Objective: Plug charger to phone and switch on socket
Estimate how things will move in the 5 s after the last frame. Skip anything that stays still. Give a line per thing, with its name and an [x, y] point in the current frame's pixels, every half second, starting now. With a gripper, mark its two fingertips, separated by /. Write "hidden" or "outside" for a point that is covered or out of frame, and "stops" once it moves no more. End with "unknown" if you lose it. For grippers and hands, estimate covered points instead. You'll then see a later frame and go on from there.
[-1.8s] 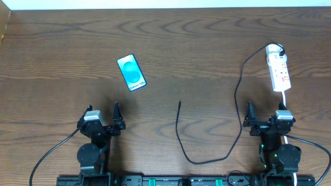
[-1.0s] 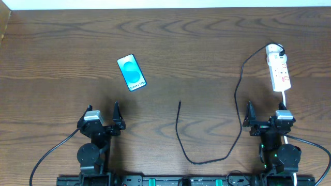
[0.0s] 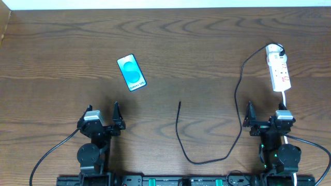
robot's left gripper: [92, 106]/[116, 104] [92, 106]/[116, 104] [92, 106]/[116, 104] [92, 106]/[116, 104] [92, 106]/[116, 104] [85, 96]/[112, 94] [84, 78]/[110, 74] [88, 71]/[113, 62] [93, 72]/[116, 63] [95, 76]/[119, 67] [106, 68]/[129, 59]

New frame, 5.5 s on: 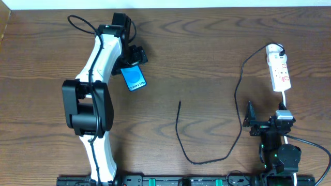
robot's left gripper: [121, 71]/[142, 63] [119, 73]/[139, 63] [120, 75]/[139, 65] [120, 74]/[139, 65] [120, 77]/[139, 67] [123, 75]/[142, 66] [122, 75]/[142, 66] [122, 79]/[142, 69] stops

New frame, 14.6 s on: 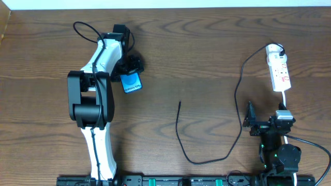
blue-screen smartphone: [129, 74] [128, 74] [128, 74] [128, 74] [128, 74] [128, 74] [128, 74] [128, 74] [128, 74] [127, 74] [125, 68]
robot's left gripper: [119, 79]/[138, 73] [120, 79]/[137, 73] [120, 79]/[137, 73] [121, 78]/[136, 73] [121, 78]/[136, 73] [121, 78]/[136, 73] [121, 78]/[136, 73] [121, 78]/[136, 73] [121, 78]/[136, 74] [120, 79]/[135, 74] [117, 71]/[133, 66]

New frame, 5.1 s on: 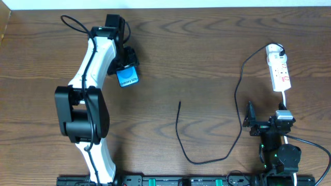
blue-screen smartphone: [125, 67] [139, 61] [153, 54] [162, 55] [165, 54] stops
robot's left gripper: [117, 70]/[134, 64] [128, 59]/[144, 51] [151, 60]/[162, 46] [162, 62]/[167, 41] [165, 62]/[168, 39] stops

